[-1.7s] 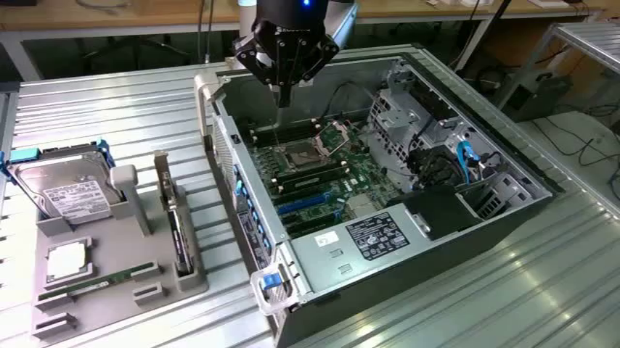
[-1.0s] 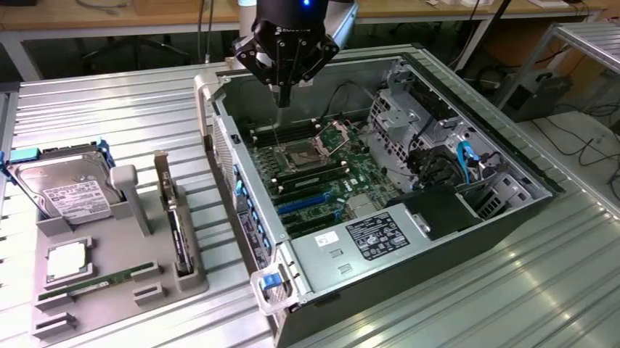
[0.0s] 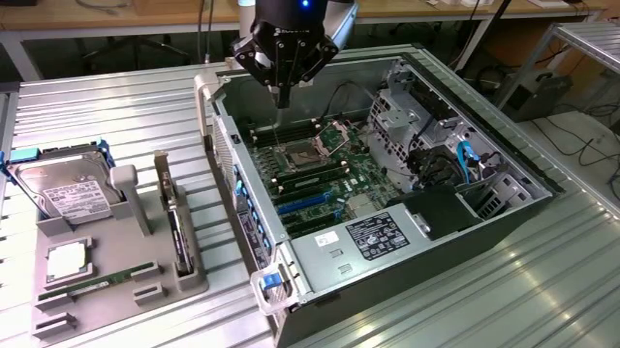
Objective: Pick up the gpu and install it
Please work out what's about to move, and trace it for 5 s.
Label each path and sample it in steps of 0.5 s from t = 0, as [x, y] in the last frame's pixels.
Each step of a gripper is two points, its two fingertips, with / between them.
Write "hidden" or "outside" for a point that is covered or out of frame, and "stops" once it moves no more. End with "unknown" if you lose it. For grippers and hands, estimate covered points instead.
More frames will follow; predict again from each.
gripper: [281, 106]/[281, 106] [275, 115]/[274, 115] [266, 122]/[265, 122] [253, 129]/[252, 129] [240, 135]/[239, 135] [226, 143]/[225, 143] [205, 153]/[205, 153] [184, 164]/[184, 164] [170, 173]/[169, 173] stops

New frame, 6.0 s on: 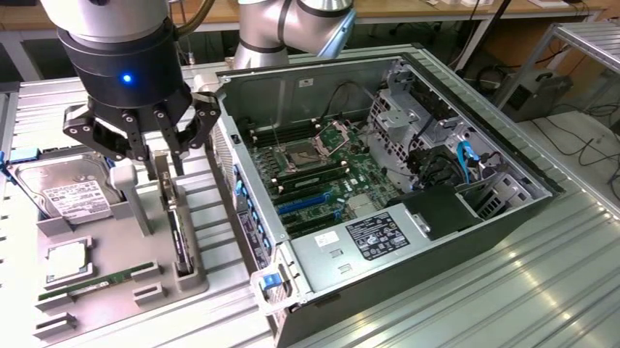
gripper: [177, 172]/[159, 176] [183, 172]/[153, 177] [185, 181]/[156, 187] [187, 187]/[158, 193] [188, 191]/[160, 197] [188, 196]/[161, 202] [189, 200]/[162, 206] [190, 205]/[163, 211] [190, 209]/[164, 215] stops

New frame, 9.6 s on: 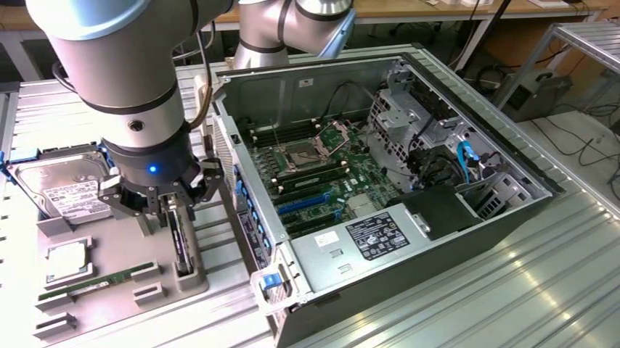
gripper: [192, 218]/[167, 223] [192, 218]/[167, 224] [192, 219]/[167, 225] [192, 221]/[168, 227] [190, 226]/[166, 232] [190, 228]/[166, 234] [189, 228]/[165, 234] [189, 228]/[165, 234] [186, 229]/[168, 233] stops

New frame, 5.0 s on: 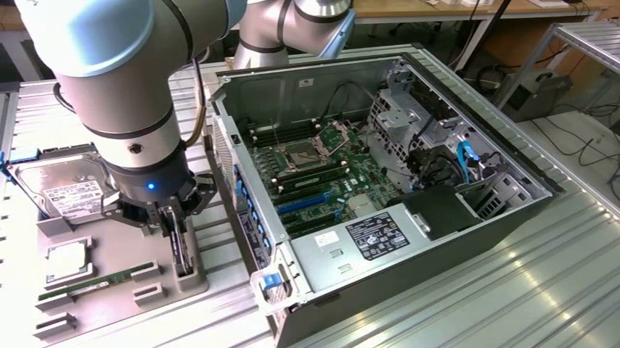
graphics card: [175, 223] [175, 223] [175, 222] [175, 222] [174, 219] [172, 215] [167, 205] [164, 196] [163, 186] [168, 174] [182, 161]
gripper: [183, 230]/[171, 233] [182, 230]/[170, 233] [182, 229]/[170, 233] [181, 228]/[169, 231] [180, 225]/[168, 229] [178, 220]/[166, 223] [175, 209]/[162, 212] [172, 197]/[158, 201] [171, 186]/[156, 190] [176, 173]/[160, 176] [188, 161]/[172, 164]

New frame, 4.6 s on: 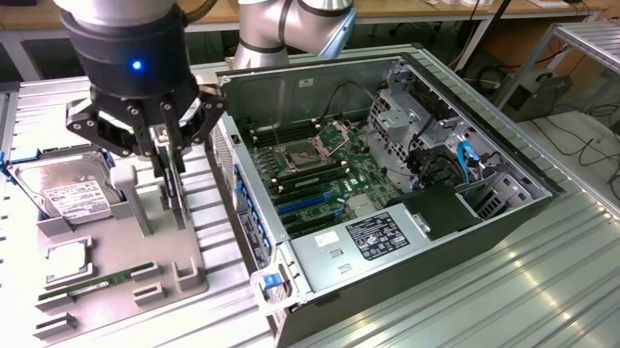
graphics card: [170, 171] [185, 159] [208, 145] [237, 133] [262, 125] [282, 123] [304, 123] [324, 125] [342, 126] [351, 128] [356, 130]
gripper: [178, 171]/[162, 174] [191, 158]/[175, 162] [212, 141]/[195, 144] [240, 116]/[224, 119] [269, 110]/[254, 112] [288, 109]/[274, 111] [307, 112]/[293, 114] [328, 114]/[316, 116] [347, 115]/[336, 117] [361, 116]/[350, 117] [362, 120]/[352, 121]

